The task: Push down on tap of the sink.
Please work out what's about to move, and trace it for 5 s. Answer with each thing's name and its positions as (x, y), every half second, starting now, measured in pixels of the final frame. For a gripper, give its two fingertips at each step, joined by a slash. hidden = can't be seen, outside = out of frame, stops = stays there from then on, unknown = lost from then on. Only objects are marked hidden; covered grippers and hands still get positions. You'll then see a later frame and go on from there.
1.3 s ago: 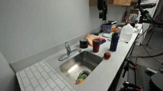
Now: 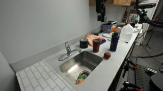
black robot gripper: (103, 22)/(99, 21) (95, 26)/(94, 24) (88, 30)/(89, 28) (80, 34)/(84, 31) (75, 36)/(79, 33) (69, 38)/(74, 34) (65, 40)/(69, 36) (65, 42)/(70, 38) (66, 43)/(71, 40) (67, 45)/(72, 42) (70, 44)/(74, 41)

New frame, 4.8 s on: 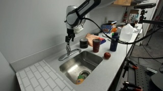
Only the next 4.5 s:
black robot gripper: (68, 45)/(73, 41) (72, 44)/(77, 40) (73, 46)/(78, 42) (72, 46)/(77, 42) (71, 46)/(76, 42) (68, 44)/(73, 40) (67, 41)/(71, 37) (73, 39)/(77, 35) (82, 44)/(85, 38) (89, 53)/(92, 45)

